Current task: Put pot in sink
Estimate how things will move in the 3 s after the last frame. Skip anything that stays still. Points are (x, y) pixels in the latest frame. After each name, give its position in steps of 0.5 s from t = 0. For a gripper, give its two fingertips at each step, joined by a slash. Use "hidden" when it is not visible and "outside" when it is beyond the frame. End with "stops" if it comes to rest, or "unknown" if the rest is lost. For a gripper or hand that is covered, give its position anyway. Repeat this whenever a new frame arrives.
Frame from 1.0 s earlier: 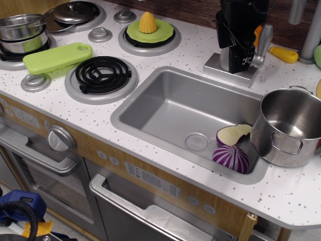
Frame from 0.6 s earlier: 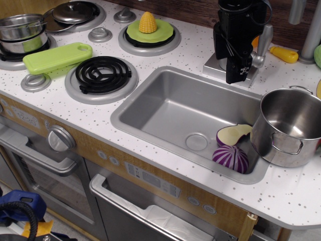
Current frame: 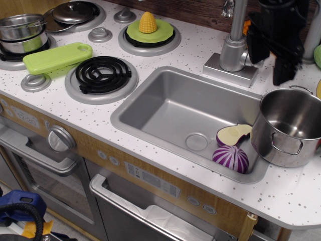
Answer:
large stainless steel pot: (289, 128) (289, 128) (294, 132) (281, 127) (229, 83) (187, 101) (178, 118)
black robot gripper: (255, 63)/(277, 84) (256, 97)/(280, 117) (266, 107)/(275, 115) (260, 98)/(265, 104) (226, 52)/(227, 58) (189, 76)/(187, 81) (178, 95)/(177, 101)

